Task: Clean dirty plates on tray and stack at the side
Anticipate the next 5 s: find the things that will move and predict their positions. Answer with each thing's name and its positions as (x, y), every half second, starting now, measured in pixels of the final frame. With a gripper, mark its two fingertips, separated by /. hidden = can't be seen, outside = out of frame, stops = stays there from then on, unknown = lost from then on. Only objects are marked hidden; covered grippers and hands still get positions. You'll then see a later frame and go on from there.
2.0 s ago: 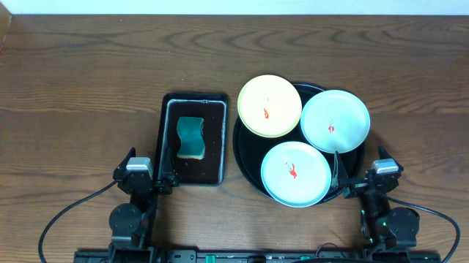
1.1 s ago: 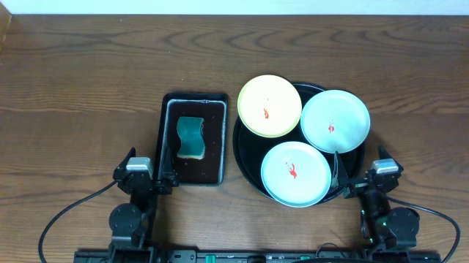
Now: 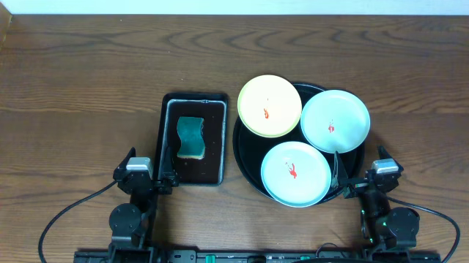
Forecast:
robot's left gripper: (139, 144)/(173, 147) (139, 144)/(173, 147) (139, 144)/(173, 147) (139, 144)/(173, 147) (142, 151)/(174, 152) (137, 146)/(172, 146) (146, 151)/(180, 152) (154, 114)/(186, 114) (183, 127)/(204, 127) (188, 134)/(206, 133) (186, 129)/(203, 129)
robot's right gripper: (337, 153)/(377, 147) (337, 153)/(377, 147) (337, 153)/(377, 147) (337, 153)/(376, 147) (337, 153)/(375, 149) (338, 146)/(376, 145) (331, 144)/(367, 144) stops

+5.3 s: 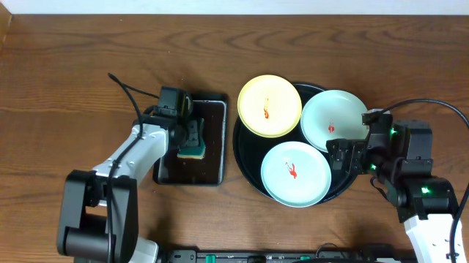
green and yellow sponge: (191, 137) (191, 139) (191, 140) (191, 140) (191, 140) (192, 140) (198, 141) (211, 144) (216, 142) (212, 131) (203, 122)
robot's left gripper: (187, 131)/(202, 131) (196, 133)/(198, 133) (186, 134)/(203, 133) (188, 134)/(201, 133) (196, 135)/(198, 135) (193, 131)/(194, 131) (202, 133)/(203, 133) (216, 141)/(218, 141) (229, 138)/(231, 138) (223, 126)/(225, 126) (203, 114)/(204, 113)
robot's right gripper: (328, 143)/(363, 143) (328, 143)/(363, 143) (328, 143)/(363, 143) (328, 143)/(363, 143) (328, 143)/(363, 143) (325, 146)/(357, 147) (321, 157)/(341, 159) (320, 158)/(340, 160) (319, 157)/(341, 160) (319, 155)/(339, 158) (321, 163)/(330, 164)

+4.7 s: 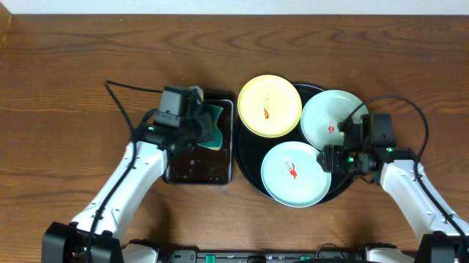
green and yellow sponge: (210, 127) (198, 119) (199, 113) (199, 99) (199, 100) (199, 102) (201, 100) (206, 95) (204, 99) (204, 99) (204, 103)
robot's left gripper: (214, 120)/(216, 119) (200, 111)/(201, 111) (201, 104)/(202, 104) (200, 92)/(201, 93) (200, 94)/(201, 94) stops
robot's right gripper: (318, 159)/(336, 161) (323, 161)/(328, 162) (323, 161)/(328, 161) (323, 161)/(328, 161) (320, 169)/(324, 169) (321, 167)/(321, 167) stops

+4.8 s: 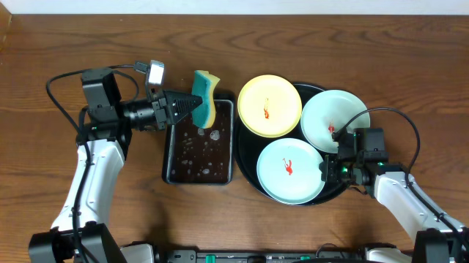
green and yellow sponge: (204, 99) (203, 110) (214, 119) (229, 126) (244, 135) (260, 144) (276, 153) (287, 159) (270, 152) (231, 142) (200, 135)
light blue plate: (291, 171) (291, 170) (291, 169) (291, 169) (291, 169) (290, 169) (290, 168) (290, 169) (290, 168) (290, 167) (295, 161)
robot's left gripper: (202, 96)/(203, 97) (203, 101)/(204, 101) (210, 113)/(212, 114) (225, 119)/(227, 120) (293, 139)/(294, 140) (294, 162)/(295, 163) (288, 150)/(289, 150) (296, 158)/(298, 159) (277, 150)/(279, 150) (223, 120)/(225, 120) (204, 128)/(206, 128)

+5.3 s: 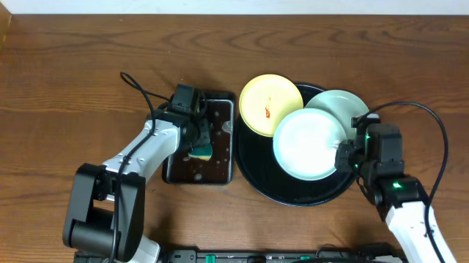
light blue plate: (310, 144) (308, 134) (303, 121) (303, 120) (331, 115) (364, 121) (397, 128) (416, 132) (413, 131) stops
robot's left gripper: (205, 133)/(207, 132) (206, 133)/(207, 132) (206, 133)/(207, 133) (206, 133)/(207, 133) (197, 136)/(214, 134) (206, 137)/(208, 137) (195, 137)/(216, 135) (195, 142)/(214, 141) (204, 142)/(205, 142) (192, 136)/(217, 135) (198, 127)/(219, 127)
robot's right gripper: (344, 142)/(344, 142) (341, 126)/(341, 126) (330, 115)/(330, 115) (328, 114)/(328, 114) (366, 117)/(366, 117) (389, 125)/(389, 125) (428, 140)/(428, 140) (440, 165)/(440, 165) (433, 147)/(434, 153) (396, 127)/(404, 136) (379, 124)/(388, 131)

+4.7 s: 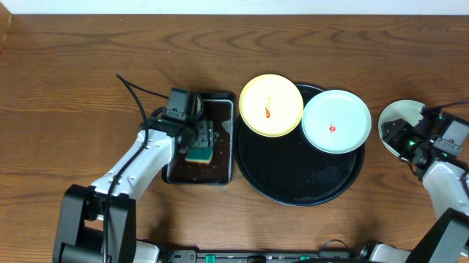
green and yellow sponge: (199, 142) (200, 141) (200, 141) (200, 141) (202, 141) (203, 141) (203, 141) (203, 141) (203, 141) (202, 143) (197, 128)
pale green plate: (336, 121) (336, 121) (336, 121) (336, 121) (336, 121) (336, 121) (336, 121) (336, 122) (325, 117) (317, 146) (312, 151)
robot's left gripper: (194, 129)/(218, 129) (203, 127)/(208, 127) (193, 125)/(216, 125) (194, 129)/(211, 129) (209, 135)/(211, 135) (210, 135)/(211, 135) (210, 135)/(211, 135) (210, 135)/(211, 135) (210, 135)/(211, 135) (208, 136)/(210, 136) (202, 120)/(204, 120)
robot's right gripper: (383, 124)/(392, 132) (379, 124)/(388, 131) (377, 124)/(385, 130) (370, 125)/(378, 130) (370, 125)/(378, 131) (369, 129)/(378, 134) (358, 107)/(375, 110) (355, 109)/(365, 110) (357, 115)/(357, 115) (350, 145)/(350, 145) (343, 152)/(343, 152)

